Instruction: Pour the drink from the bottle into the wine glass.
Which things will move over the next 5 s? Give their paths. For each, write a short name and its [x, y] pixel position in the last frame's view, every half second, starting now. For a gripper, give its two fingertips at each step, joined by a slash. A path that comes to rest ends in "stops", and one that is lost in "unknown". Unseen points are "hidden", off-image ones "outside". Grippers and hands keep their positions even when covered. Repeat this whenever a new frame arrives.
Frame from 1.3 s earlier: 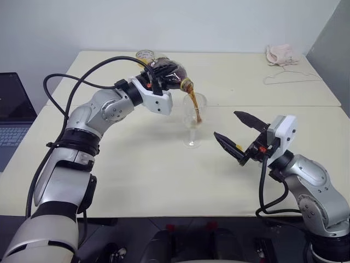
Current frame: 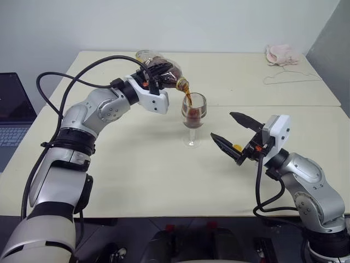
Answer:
clear plastic bottle of dark drink: [165, 70] [165, 71] [166, 71] [166, 70] [167, 68] [143, 83] [120, 104] [117, 111] stops
left gripper: [173, 65]/[171, 83] [174, 66]/[171, 83] [175, 66]/[172, 83] [175, 64]/[172, 82] [172, 59]/[173, 78] [136, 75]/[149, 82] [106, 99]/[124, 98] [100, 107]/[124, 105] [97, 101]/[130, 102] [96, 101]/[123, 104] [118, 112]/[140, 123]
right gripper: [230, 113]/[211, 133] [229, 113]/[210, 133] [228, 113]/[209, 134] [228, 114]/[209, 134] [228, 114]/[210, 135] [227, 117]/[210, 139] [224, 119]/[208, 141] [222, 118]/[208, 141] [221, 118]/[207, 140] [219, 119]/[206, 142] [218, 121]/[205, 143]

